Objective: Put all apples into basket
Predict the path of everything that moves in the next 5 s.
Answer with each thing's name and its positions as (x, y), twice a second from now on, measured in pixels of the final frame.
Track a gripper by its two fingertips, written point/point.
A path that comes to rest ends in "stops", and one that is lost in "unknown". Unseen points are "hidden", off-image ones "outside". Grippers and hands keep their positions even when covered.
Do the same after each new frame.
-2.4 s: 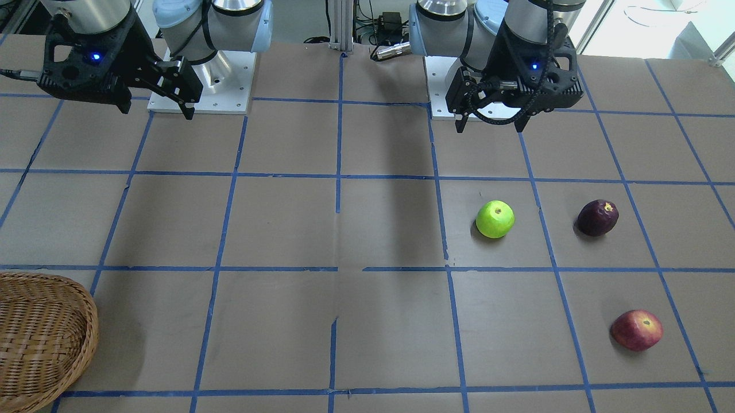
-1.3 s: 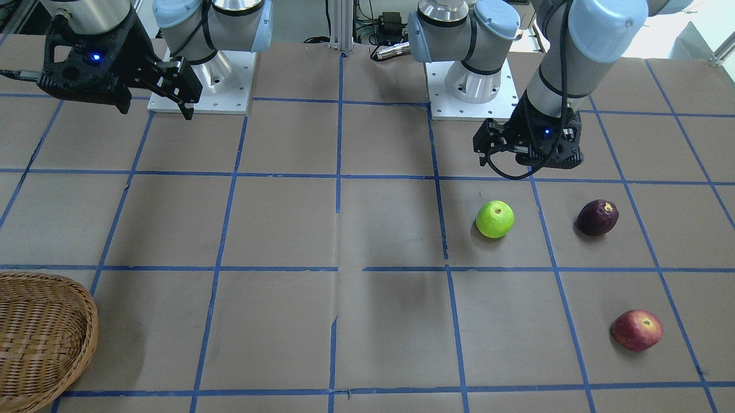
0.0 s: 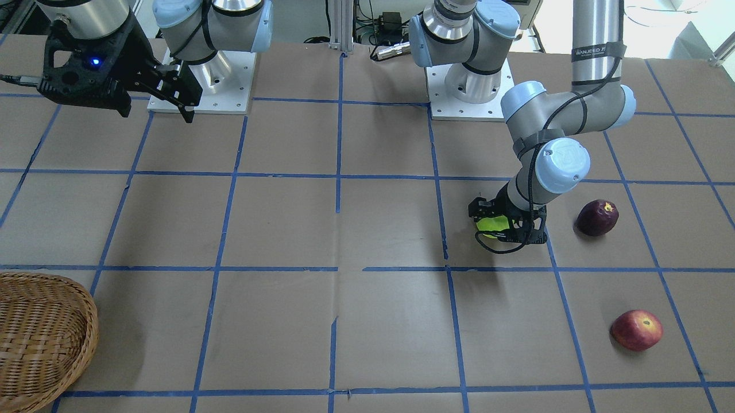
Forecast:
green apple: (495, 219) (441, 233) (387, 246) (341, 258) (341, 259) (341, 260) (341, 260) (341, 260) (341, 260) (301, 272) (245, 287)
robot's left gripper: (510, 220)/(476, 218) (498, 230)/(463, 232) (400, 242)/(363, 249) (361, 252)/(322, 260) (392, 237)/(349, 247) (526, 189)/(478, 192) (619, 199)/(573, 193) (633, 214)/(592, 207) (613, 226)/(576, 218) (602, 220)/(573, 213) (616, 223)/(585, 215)
robot's right gripper: (191, 121)/(133, 116) (191, 122)/(133, 117) (191, 125)/(135, 120) (195, 132)/(140, 126) (195, 154)/(141, 149) (231, 201)/(180, 195) (328, 223)/(282, 218) (363, 242)/(321, 239) (363, 250)/(323, 247) (364, 260)/(328, 256) (328, 275)/(291, 266)

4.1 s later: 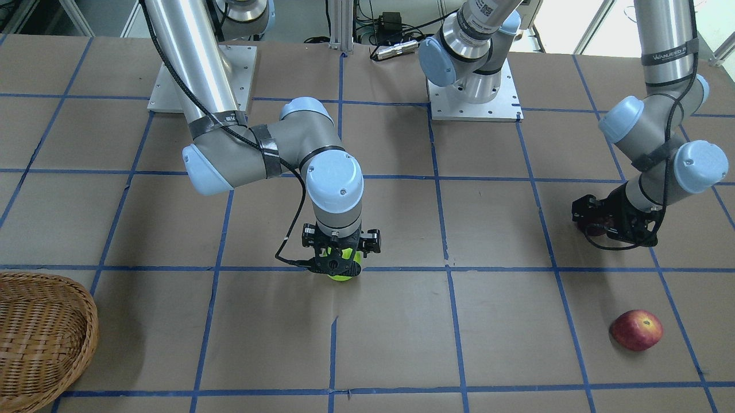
green apple: (341, 260) (285, 276) (230, 292) (92, 307) hidden hidden hidden hidden hidden hidden hidden
dark purple apple: (597, 217) (596, 223) (594, 229) (518, 239) (436, 246) (355, 252) (343, 252) stops
robot's left gripper: (609, 226)/(574, 218) (603, 218)/(574, 211) (616, 229)/(582, 222) (529, 242)/(494, 244) (388, 243)/(354, 250) (362, 247)/(324, 253) (401, 248)/(360, 260) (550, 265)/(502, 270) (666, 316)/(614, 310) (677, 344)/(632, 333) (653, 331)/(613, 320)
robot's right gripper: (364, 252)/(324, 248) (361, 263)/(327, 259) (292, 282)/(254, 271) (108, 305)/(65, 293) (0, 307)/outside outside outside (93, 294)/(35, 292) (293, 245)/(245, 241) (355, 237)/(313, 233) (361, 242)/(320, 237)

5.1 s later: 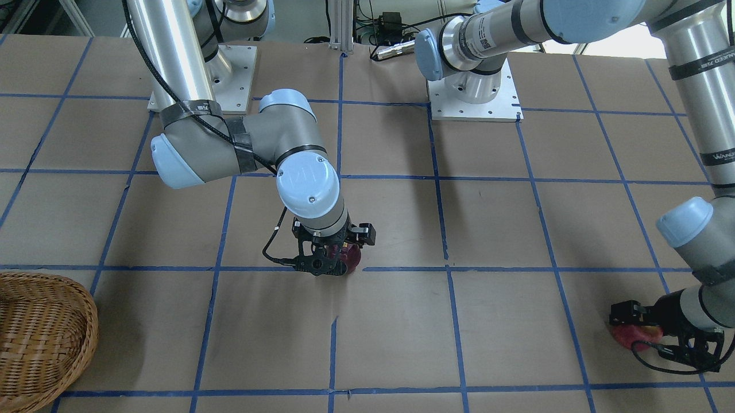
dark purple apple: (343, 252) (343, 252) (278, 262) (201, 273) (135, 288) (78, 305) (21, 323) (5, 328) stops
red apple: (636, 330) (629, 325) (549, 301) (456, 273) (402, 257) (377, 252) (352, 246) (345, 244) stops
robot's left gripper: (650, 330)/(614, 320) (644, 325)/(611, 317) (571, 284)/(538, 282) (445, 253)/(412, 259) (362, 237)/(330, 244) (368, 231)/(329, 241) (411, 192)/(367, 203) (485, 137)/(436, 141) (512, 123)/(459, 121) (524, 129)/(468, 126) (530, 142)/(472, 139)
robot's right gripper: (361, 243)/(321, 238) (363, 250)/(325, 246) (353, 255)/(320, 251) (218, 273)/(180, 266) (62, 293)/(17, 290) (15, 320)/outside (20, 327)/outside (16, 320)/outside (76, 284)/(22, 281) (257, 254)/(210, 247) (343, 250)/(301, 241)

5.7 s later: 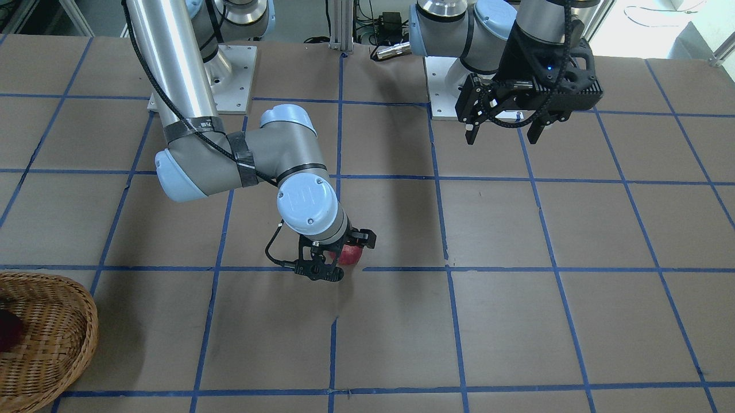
red apple: (345, 244) (346, 248) (234, 271) (104, 297) (47, 313) (45, 322) (43, 330) stops
robot's left gripper: (527, 141)/(471, 141) (527, 141)/(471, 141) (527, 141)/(471, 141) (527, 141)/(470, 138) (526, 137)/(470, 136) (526, 134)/(470, 133) (526, 134)/(470, 133) (525, 134)/(469, 132) (527, 133)/(470, 131) (539, 133)/(482, 133) (545, 147)/(485, 148)
robot's right gripper: (362, 241)/(323, 234) (364, 246)/(329, 239) (311, 258)/(277, 248) (133, 286)/(93, 278) (51, 316)/(8, 313) (57, 321)/(17, 318) (65, 322)/(19, 319) (60, 261)/(7, 260) (139, 147)/(83, 142) (216, 135)/(162, 127) (214, 136)/(160, 127)

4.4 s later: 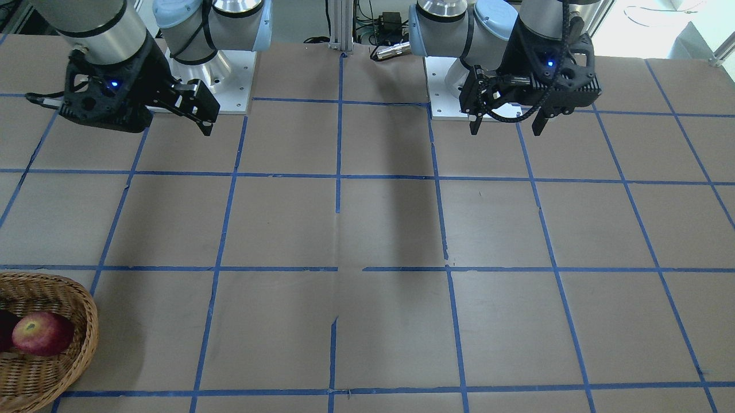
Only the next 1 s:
robot's left gripper: (535, 133)/(478, 132) (545, 144)/(486, 146) (532, 152)/(474, 152)

